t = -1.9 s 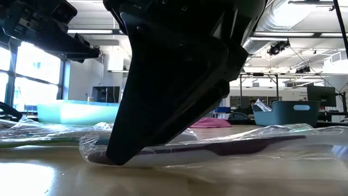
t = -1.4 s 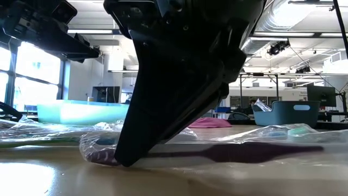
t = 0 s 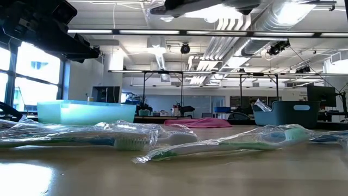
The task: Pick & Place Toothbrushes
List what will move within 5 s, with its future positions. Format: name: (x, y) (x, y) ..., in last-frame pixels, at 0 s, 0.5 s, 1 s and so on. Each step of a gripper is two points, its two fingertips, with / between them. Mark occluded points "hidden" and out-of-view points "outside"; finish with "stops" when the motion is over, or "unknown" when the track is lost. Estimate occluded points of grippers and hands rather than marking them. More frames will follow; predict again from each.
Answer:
purple wrapped toothbrush: (204, 4) (254, 8) (320, 17) hidden hidden hidden (325, 9) (329, 8) (344, 34) hidden hidden
robot's right gripper: (173, 13)/(174, 14) (216, 19)/(217, 20) (308, 19)/(309, 20) (346, 7)/(346, 7) outside outside (287, 16)/(287, 16) (314, 11)/(314, 11) outside outside outside

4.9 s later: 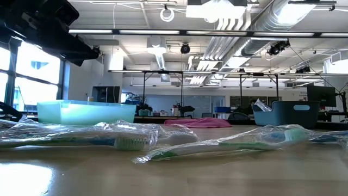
robot's left gripper: (97, 55)/(90, 50) (96, 55)/(90, 50) (96, 55)/(89, 50) (100, 57)/(95, 54) (96, 66)/(90, 64) (96, 65)/(90, 64) (94, 69)/(89, 65) (89, 77)/(84, 73) stops
robot's right gripper: outside outside outside outside (274, 31)/(277, 33) (224, 35)/(226, 37) (201, 33)/(201, 35) (198, 36)/(199, 39) (207, 32)/(208, 36) (212, 25)/(212, 29) (245, 55)/(245, 57)

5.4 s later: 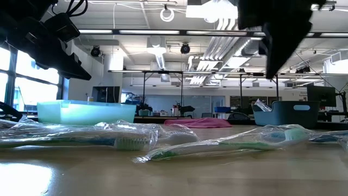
blue wrapped toothbrush: (318, 137) (318, 137) (318, 137) (318, 137) (318, 137) (318, 137) (316, 137) (313, 137) (302, 134) (265, 107) (238, 75)
robot's right gripper: (271, 77)/(270, 79) (326, 95)/(322, 97) (315, 95)/(311, 96) (322, 121)/(314, 119) (331, 135)/(321, 131) (340, 145)/(329, 140) (335, 144)/(329, 142) (327, 142)/(327, 142) (310, 138)/(310, 138) (271, 123)/(271, 123) (239, 70)/(239, 70)

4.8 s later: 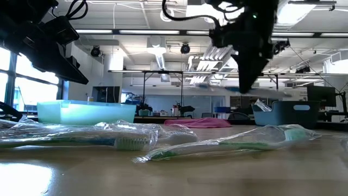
blue wrapped toothbrush: (242, 90) (233, 52) (233, 52) (246, 51) (257, 66) (267, 74) (273, 82) (278, 97) hidden hidden hidden
robot's right gripper: (245, 92)/(246, 92) (235, 53)/(235, 53) (236, 53)/(237, 53) (247, 52)/(247, 52) (260, 69)/(260, 69) (268, 69)/(268, 68) (272, 76)/(272, 75) (281, 92)/(281, 92) (280, 96)/(286, 96) (269, 93)/(273, 92) (230, 66)/(230, 66)

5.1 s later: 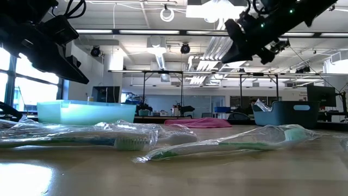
robot's right gripper: (223, 61)/(223, 62) (217, 61)/(217, 61) (200, 36)/(200, 36) (206, 36)/(206, 36) (212, 64)/(212, 64) (216, 71)/(216, 71) (205, 57)/(205, 61) (207, 50)/(205, 62) (239, 59)/(232, 71) (273, 105)/(263, 109) (309, 148)/(294, 147)

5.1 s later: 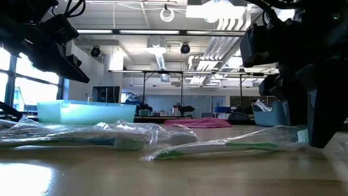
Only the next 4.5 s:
green wrapped toothbrush: (237, 144) (236, 143) (237, 140) (232, 117) (214, 97) (189, 85) (165, 70) (148, 43) (141, 26) (140, 24)
wrapped toothbrush with blue-white bristles: (109, 134) (109, 134) (102, 131) (99, 131) stops
robot's left gripper: (87, 80)/(81, 78) (87, 81)/(82, 78) (87, 81)/(82, 78) (87, 81)/(82, 78) (87, 81)/(82, 78) (87, 81)/(82, 78) (101, 68)/(100, 67) (108, 54)/(107, 52) (111, 20)/(108, 15) (117, 6)/outside
robot's right gripper: (310, 151)/(295, 148) (302, 153)/(292, 150) (299, 153)/(296, 152) (286, 122)/(284, 123) (254, 106)/(253, 106) (220, 99)/(219, 99) (190, 85)/(190, 85) (166, 58)/(166, 59) (153, 38)/(153, 39) (149, 37)/(149, 39)

